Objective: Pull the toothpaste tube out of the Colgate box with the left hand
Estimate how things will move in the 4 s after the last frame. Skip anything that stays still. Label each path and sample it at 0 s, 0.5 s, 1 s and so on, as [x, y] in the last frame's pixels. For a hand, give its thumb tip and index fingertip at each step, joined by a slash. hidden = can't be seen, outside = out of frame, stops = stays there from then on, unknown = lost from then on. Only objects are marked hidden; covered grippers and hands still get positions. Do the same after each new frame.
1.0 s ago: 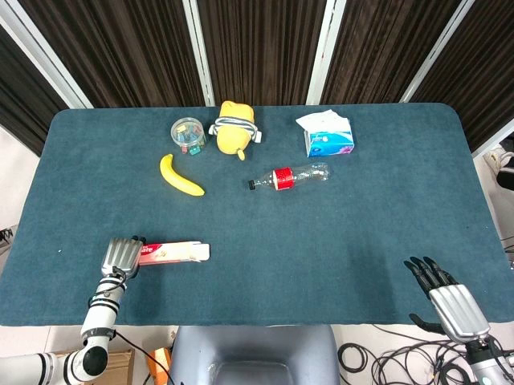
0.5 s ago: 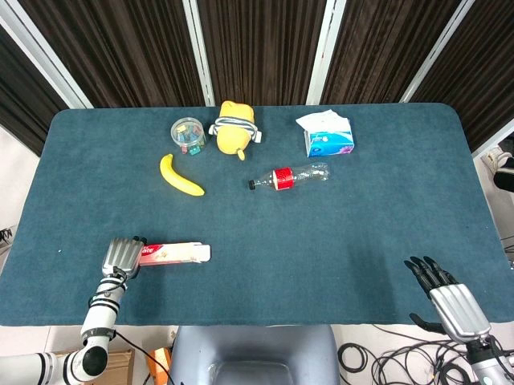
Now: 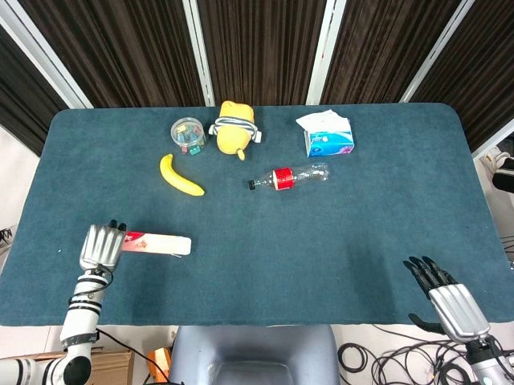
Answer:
Colgate toothpaste box: [147, 243] [128, 235] [120, 229] [112, 222] [114, 215] [134, 235] [141, 252] [140, 260] [140, 260]
left robot hand: [115, 249]/[123, 226] [100, 239]/[107, 217] [94, 232]/[103, 212] [89, 225]/[99, 208] [89, 220]/[97, 200] [99, 243]/[107, 217] [107, 261]/[114, 236] [105, 274]/[118, 231] [109, 284]/[116, 238]

